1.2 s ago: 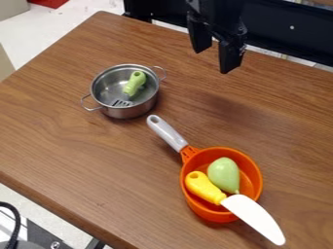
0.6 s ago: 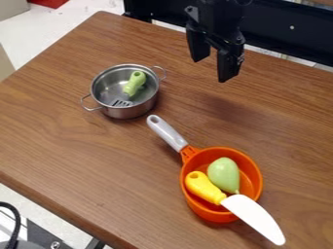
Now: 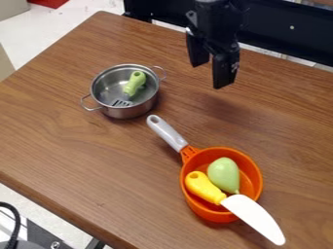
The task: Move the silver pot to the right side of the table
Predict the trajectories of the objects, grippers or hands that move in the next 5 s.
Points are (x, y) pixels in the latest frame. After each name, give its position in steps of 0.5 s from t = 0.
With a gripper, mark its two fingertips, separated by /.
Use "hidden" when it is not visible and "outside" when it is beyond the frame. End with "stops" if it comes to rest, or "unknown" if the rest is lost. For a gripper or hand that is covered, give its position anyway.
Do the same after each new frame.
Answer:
silver pot: (124, 91) (124, 91) (124, 91) (124, 91) (124, 91) (129, 86) (145, 76) (176, 74) (213, 83) (239, 99) (264, 114)
green-handled spatula: (130, 89) (130, 89) (130, 89) (130, 89) (130, 89) (134, 84) (149, 76) (180, 74) (216, 83) (241, 98) (266, 113)
black robot gripper: (199, 64)/(221, 86) (159, 58)/(179, 77) (137, 68)/(156, 87) (136, 85)/(153, 103) (134, 102)/(150, 120) (141, 100)/(149, 110) (156, 89)/(161, 97) (188, 89)/(193, 97) (226, 101)/(231, 110) (250, 117)/(255, 127) (275, 134)/(279, 143)

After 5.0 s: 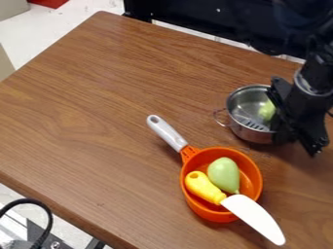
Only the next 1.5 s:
black robot gripper: (275, 134)/(279, 143) (266, 130)/(281, 148) (258, 109)/(284, 134) (246, 78)/(276, 101)

